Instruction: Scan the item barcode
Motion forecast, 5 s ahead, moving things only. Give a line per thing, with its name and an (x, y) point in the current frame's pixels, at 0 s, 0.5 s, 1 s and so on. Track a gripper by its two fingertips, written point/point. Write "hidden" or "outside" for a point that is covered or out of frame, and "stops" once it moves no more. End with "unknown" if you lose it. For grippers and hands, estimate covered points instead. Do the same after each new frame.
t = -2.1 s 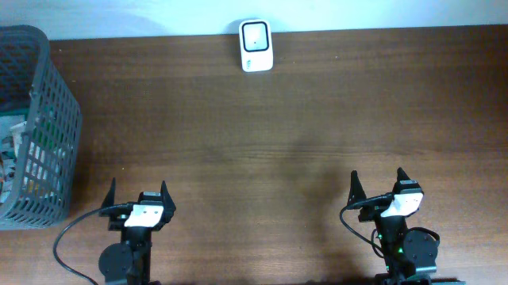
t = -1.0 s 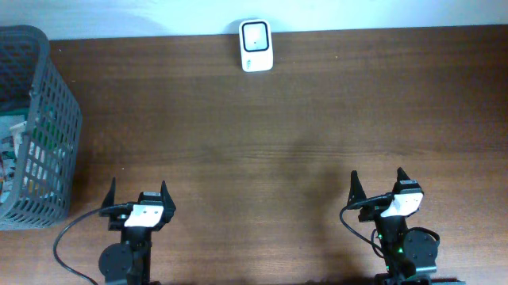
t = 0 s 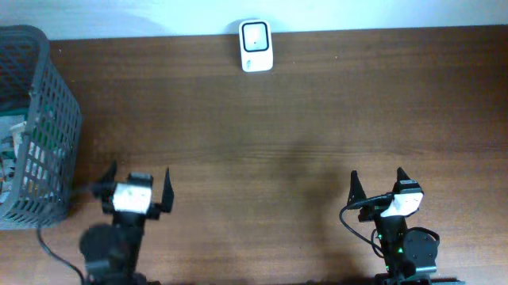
jar with green lid: hidden hidden hidden hidden hidden (52, 90) (176, 86) (281, 133) (296, 148) stops
robot's left gripper: (118, 161)/(167, 168) (94, 52)/(138, 49) outside/(13, 100) (30, 133)/(59, 110) (31, 122)/(50, 106) outside (197, 60)/(222, 57) (303, 123)/(324, 132) (294, 94)/(328, 109) (17, 48)/(63, 26) outside/(8, 143)

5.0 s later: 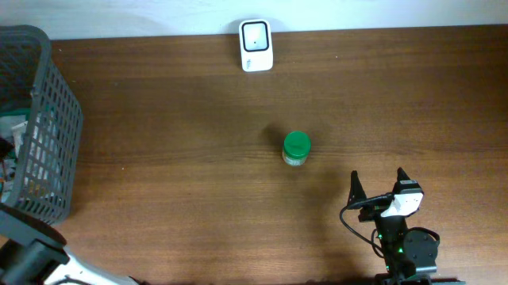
white tube with gold cap: (24, 150) (24, 150) (89, 104) (157, 91) (198, 121) (240, 152) (256, 164) stops
large green 3M packet: (25, 152) (25, 152) hidden hidden hidden (25, 152) (25, 152) (25, 152) (25, 152) (25, 152) (22, 133)
robot's left gripper: outside/(8, 143) (39, 155)/(43, 151) outside (203, 112)/(206, 112) (250, 162)/(253, 162) (259, 169)/(279, 162) (231, 132)/(257, 130) (196, 95)/(226, 94) (7, 71)/(34, 47) outside/(24, 124) (8, 151)/(34, 142)

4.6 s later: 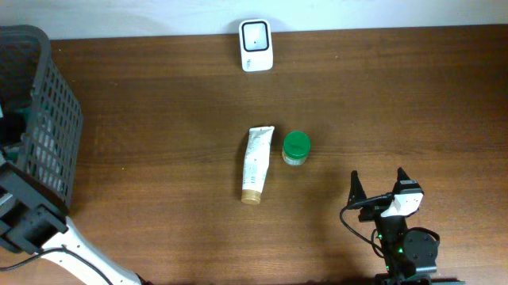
large green 3M packet: (25, 152) (21, 126) (16, 100) (146, 134) (212, 159) (213, 163) stops
small mint-green pouch: hidden hidden (5, 190) (5, 190) (5, 190) (5, 190) (5, 190) hidden hidden (68, 91) (209, 145)
robot's left gripper: outside/(27, 127) (17, 147)/(37, 140) outside (187, 114)/(187, 114) (208, 146)/(226, 136) (86, 36)/(137, 34) outside outside/(23, 194) (3, 195)/(4, 195) (1, 60)/(1, 59) (219, 146)/(219, 146)

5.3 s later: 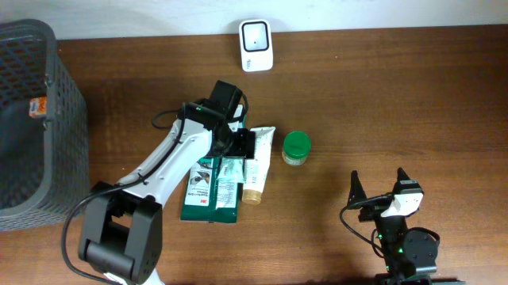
jar with green lid: (296, 148) (296, 148) (296, 148) (296, 148) (296, 148) (296, 148) (296, 148) (296, 148) (296, 148) (302, 148) (316, 149)
small orange packet: (41, 106) (41, 106) (41, 106) (42, 104) (43, 101) (44, 101) (44, 114) (42, 110) (111, 104) (246, 121) (282, 152)
robot's left gripper: (232, 150)/(260, 149) (44, 11)/outside (4, 110)/(30, 91) (13, 113)/(38, 100) (33, 112)/(49, 104) (40, 109)/(44, 103) (22, 94)/(22, 94) (45, 122)/(53, 110) outside (271, 141)/(271, 141) (292, 158)/(308, 160)

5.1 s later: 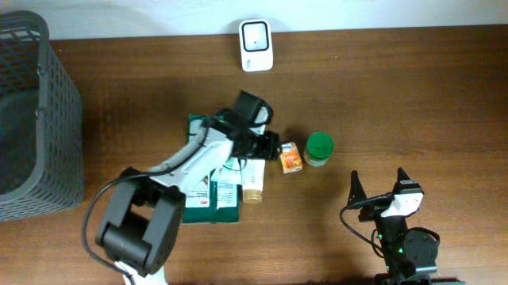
jar with green lid: (318, 150) (318, 150) (318, 150) (318, 150) (318, 150) (318, 150) (318, 150) (318, 147) (319, 139) (322, 135) (322, 140)
robot's left gripper: (273, 153)/(293, 153) (147, 69)/(182, 71) (143, 69)/(182, 71) stops
robot's right gripper: (355, 172)/(395, 169) (355, 172)/(395, 169) (355, 172)/(395, 169) (357, 166)/(400, 159) (346, 135)/(387, 128) (332, 126)/(369, 123) (309, 131)/(345, 138) (301, 142)/(333, 154) (314, 137)/(329, 129) (322, 153)/(330, 133) (301, 120)/(337, 112)

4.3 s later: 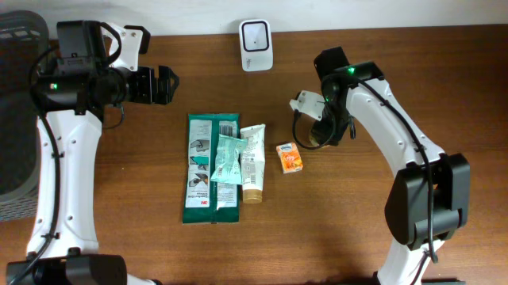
jar with green lid: (322, 134) (322, 138) (322, 142) (318, 142) (307, 137) (296, 131) (284, 109) (273, 74) (261, 40) (331, 89) (386, 118)
robot's right gripper: (322, 141)/(331, 123) (311, 139)/(336, 115) (310, 129)/(345, 141) (311, 142)/(335, 142) (303, 129)/(337, 130) (311, 140)/(331, 143) (274, 94)/(283, 84) (259, 14)/outside (251, 20)/(256, 3) (339, 68)/(355, 61) (389, 103)/(404, 103)

